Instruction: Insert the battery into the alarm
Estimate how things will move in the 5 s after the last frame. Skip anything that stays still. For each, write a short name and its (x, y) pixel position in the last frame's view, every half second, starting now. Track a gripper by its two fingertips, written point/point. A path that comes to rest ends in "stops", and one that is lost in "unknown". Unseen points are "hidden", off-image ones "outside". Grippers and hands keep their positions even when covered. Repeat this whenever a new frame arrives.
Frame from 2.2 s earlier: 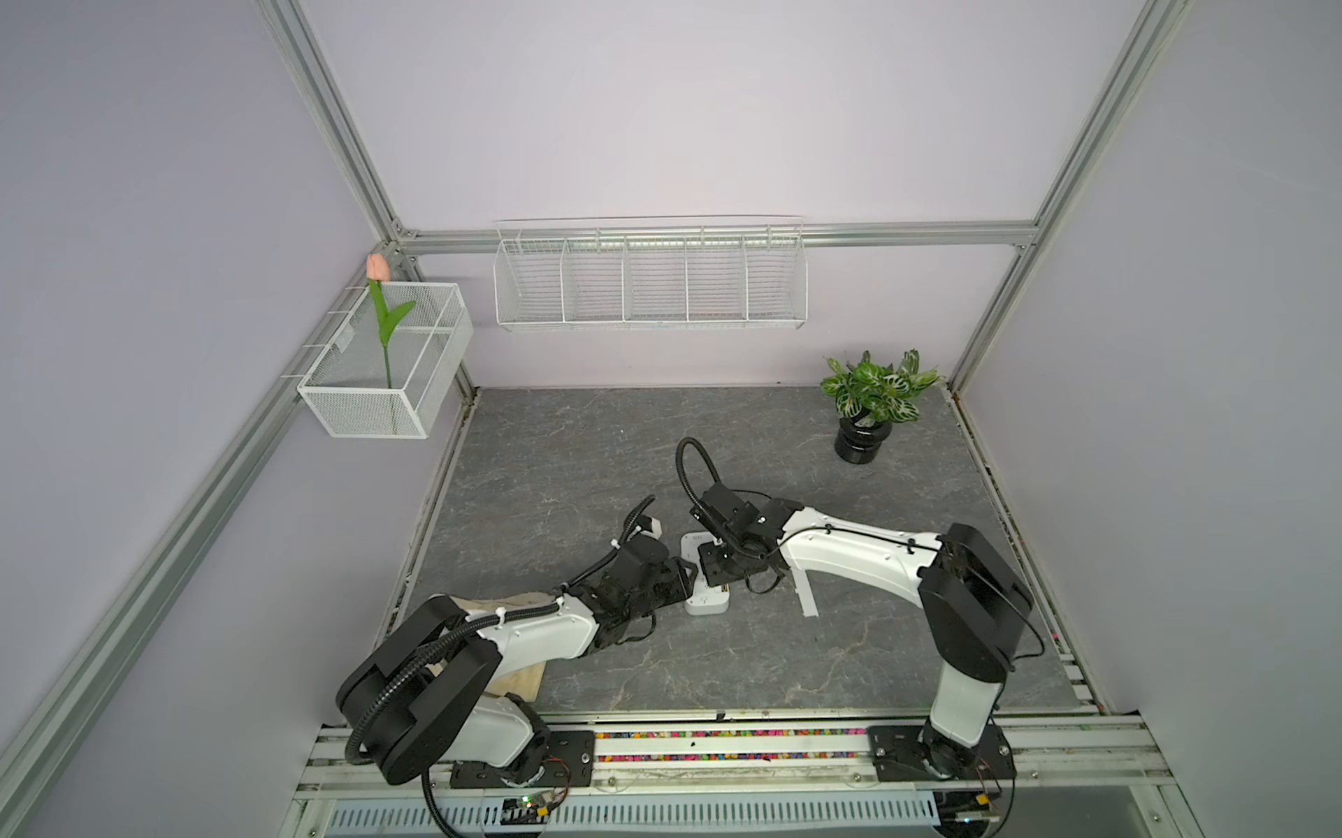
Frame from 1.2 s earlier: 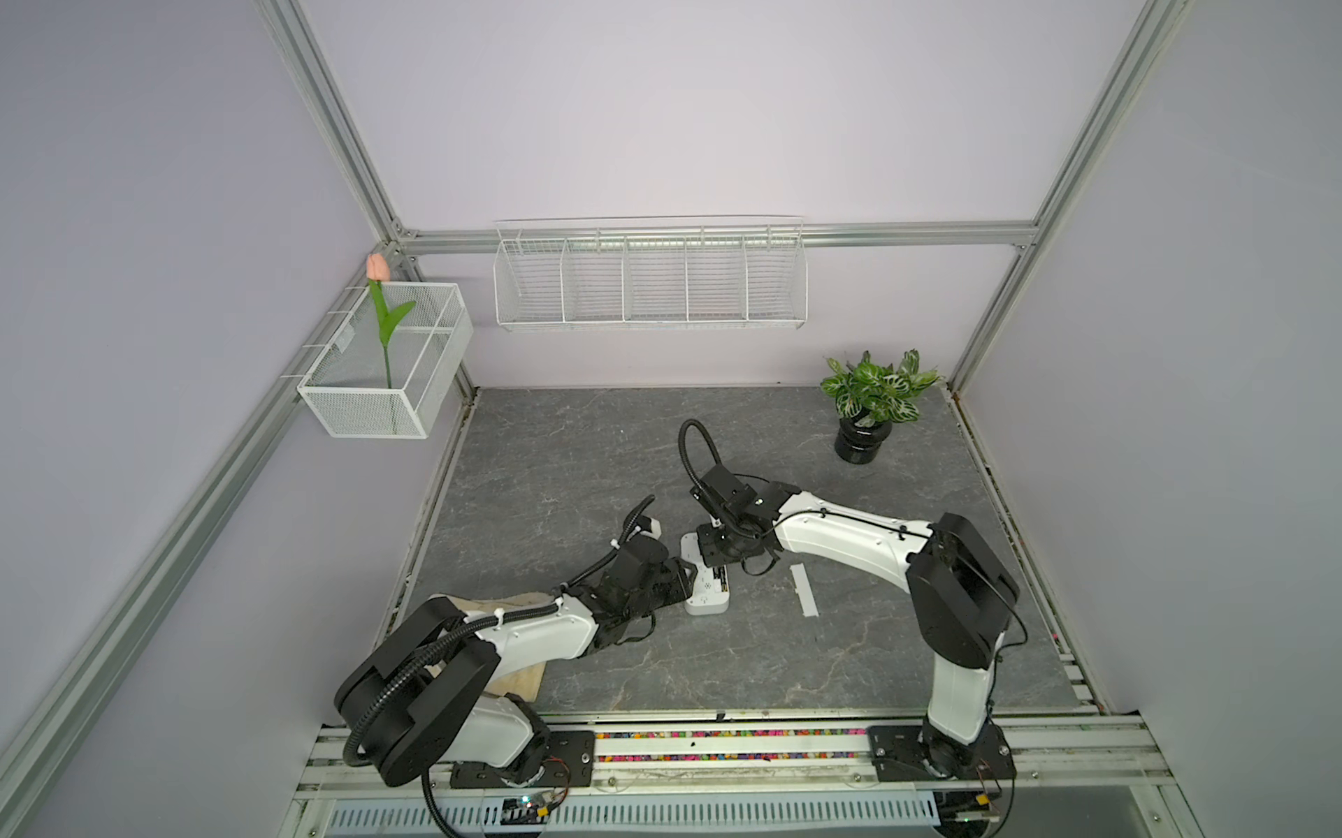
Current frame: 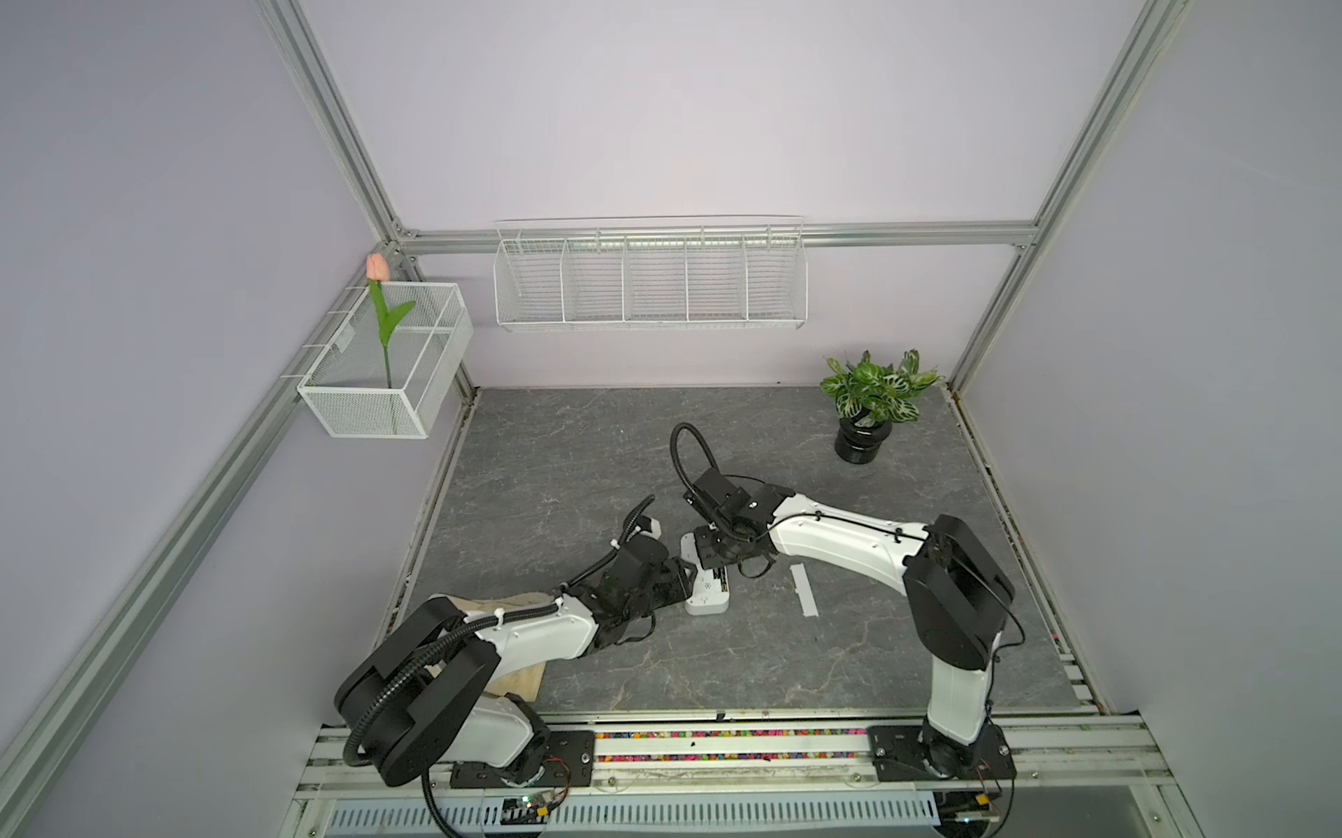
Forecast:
robot's right gripper: (712, 553)/(715, 553) (712, 555)/(715, 554) (713, 566)/(717, 566) (712, 550)/(718, 549) (712, 549)/(714, 549) (711, 552)/(714, 552) (712, 554)/(714, 554) (709, 562)/(713, 562) (723, 554)/(748, 554) (712, 563)/(729, 564) (715, 566)/(725, 566)

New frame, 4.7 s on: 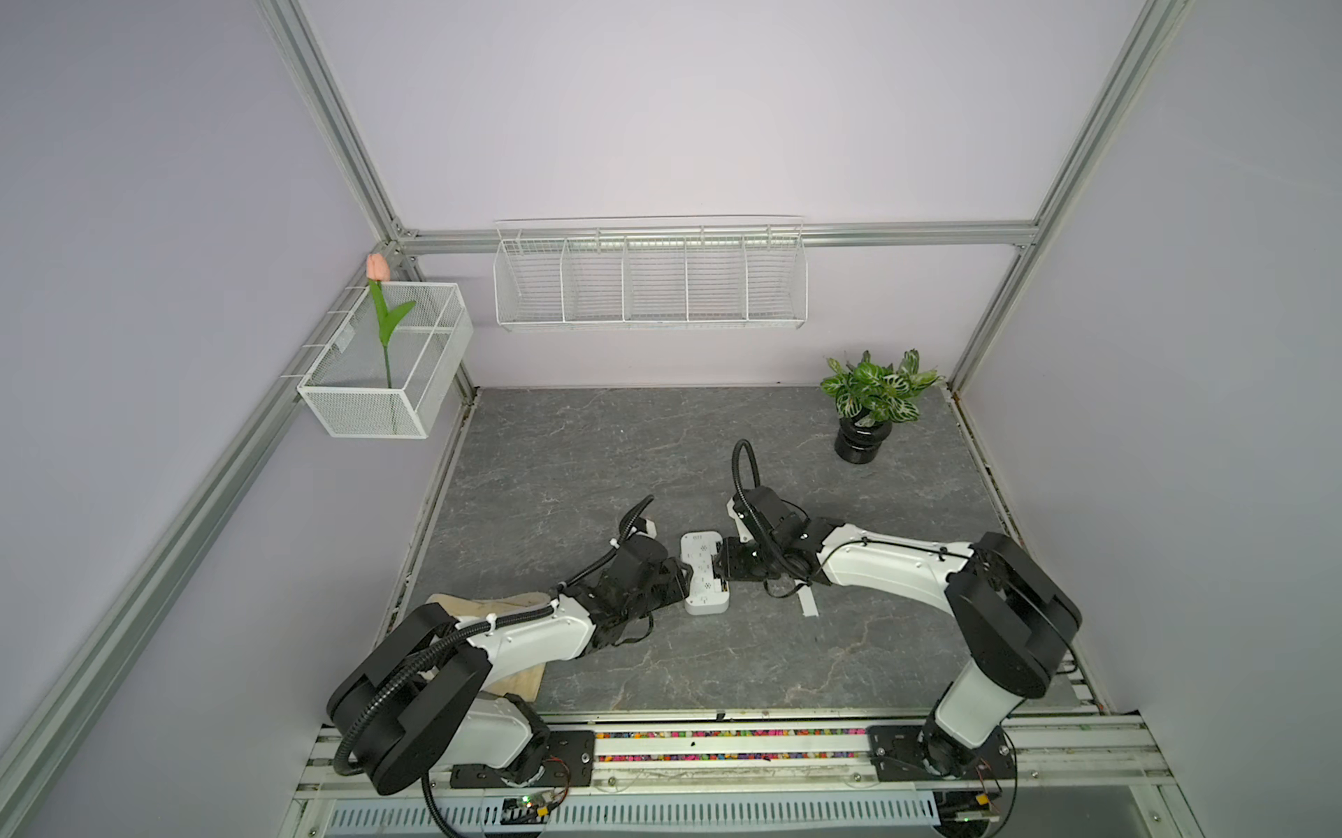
robot's left gripper: (675, 578)/(691, 572) (676, 578)/(693, 572) (662, 576)/(688, 568) (659, 562)/(686, 553) (694, 561)/(717, 551) (707, 558)/(728, 548) (715, 557)/(735, 547) (723, 558)/(742, 547) (740, 549)/(759, 539) (760, 552)/(779, 541) (771, 565)/(791, 555)
robot's right gripper: (714, 566)/(727, 566) (714, 566)/(725, 566) (737, 543)/(758, 543) (795, 594)/(820, 593) (802, 598)/(827, 596) (794, 592)/(816, 590) (797, 596)/(815, 594) (799, 600)/(816, 598) stops

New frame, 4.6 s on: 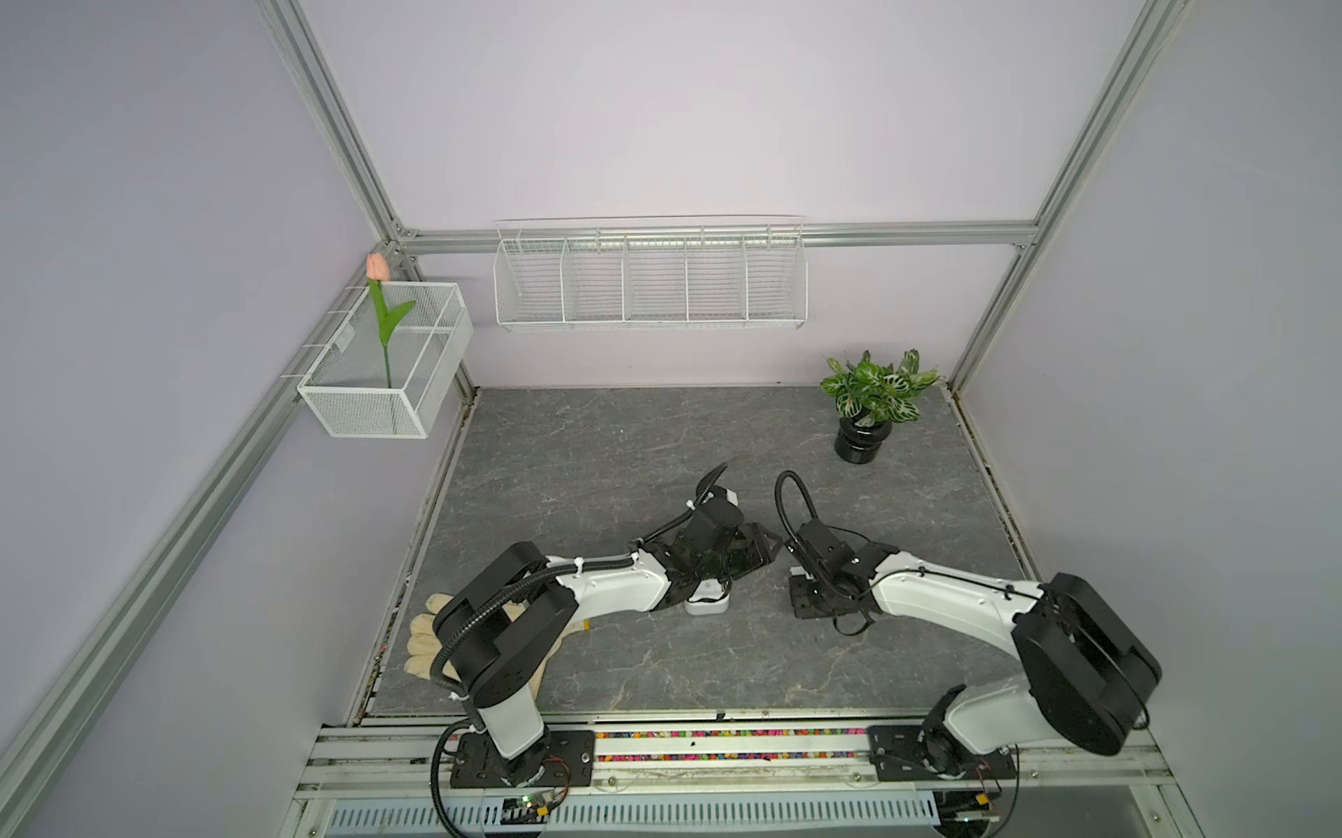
white battery cover: hidden hidden hidden hidden hidden hidden hidden (782, 538) (759, 527) (761, 511) (781, 506)
robot's left gripper: (763, 553)/(782, 542) (773, 565)/(793, 555) (779, 575)/(799, 566) (790, 581)/(808, 572) (797, 587)/(811, 580) (802, 588)/(810, 584) (807, 588)/(810, 587) (794, 572)/(797, 572) (733, 490)/(736, 489) (760, 487)/(761, 486) (777, 484)/(778, 483)
robot's right gripper: (799, 603)/(813, 602) (798, 607)/(813, 606) (801, 611)/(815, 610) (803, 614)/(817, 613) (802, 608)/(816, 608) (800, 608)/(814, 607) (800, 611)/(815, 610) (814, 589)/(840, 589) (820, 547)/(850, 550) (783, 510)/(790, 512) (785, 506)/(787, 508)

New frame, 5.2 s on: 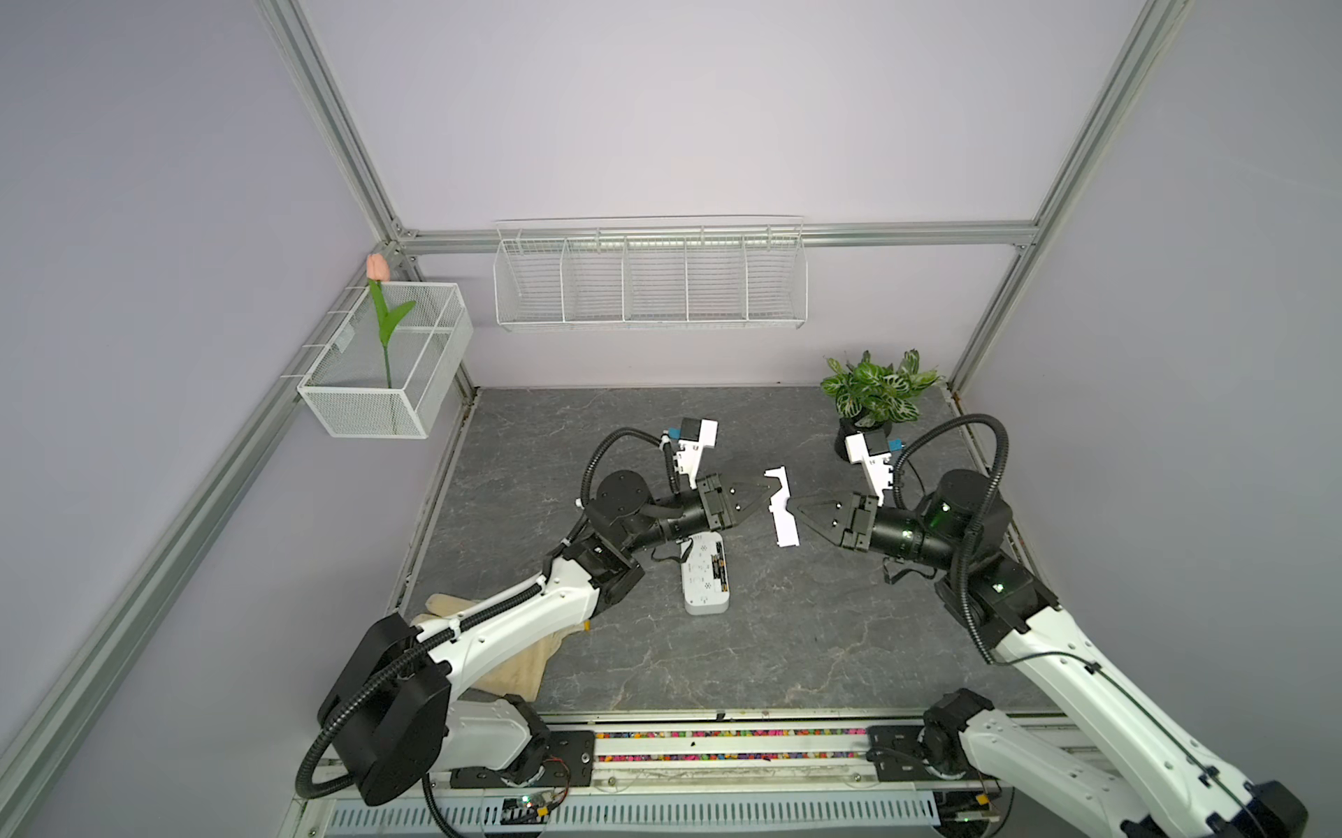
white battery cover: (782, 507) (782, 509) (786, 528) (784, 546) (761, 558) (736, 565) (725, 561) (721, 559) stops
robot's left gripper: (778, 485)/(779, 485) (779, 487)/(780, 487) (771, 490)/(781, 485) (644, 524)/(671, 509) (635, 574)/(670, 546) (631, 581)/(658, 553) (654, 583)/(672, 564) (667, 576)/(683, 560) stops
robot's right gripper: (786, 505)/(787, 506) (785, 507)/(786, 507) (787, 511)/(787, 511) (787, 550)/(788, 550) (763, 553)/(764, 553) (738, 565)/(739, 566) (727, 559)/(728, 559) (721, 556)/(722, 557) stops

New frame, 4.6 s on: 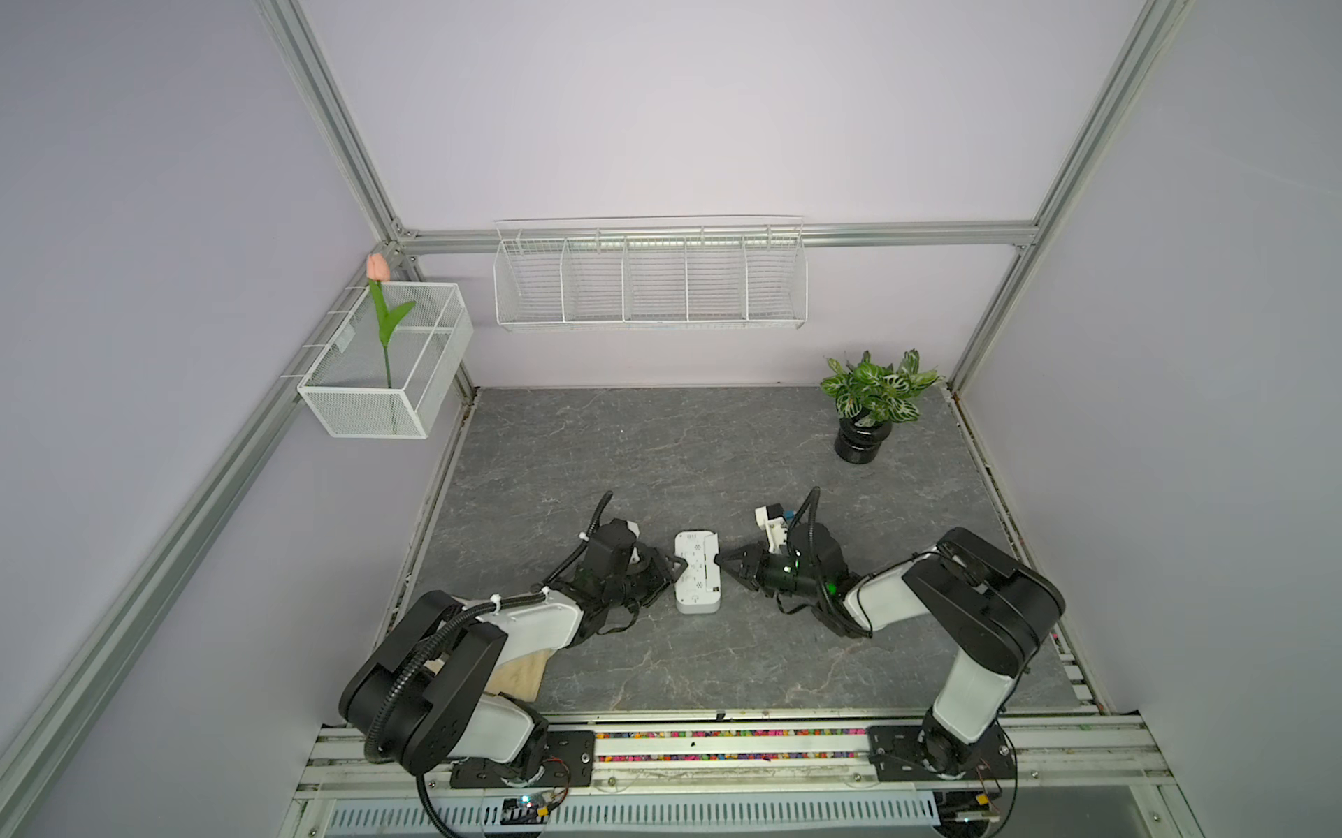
white alarm clock: (696, 572) (698, 572) (699, 572) (701, 572) (705, 572) (711, 572) (718, 574) stops
robot's right gripper: (714, 559)/(715, 560) (715, 560)/(716, 561) (717, 563)/(717, 564) (714, 562)/(720, 566) (716, 562)/(725, 567) (719, 563)/(729, 568) (723, 562)/(735, 567) (732, 561)/(745, 566) stops

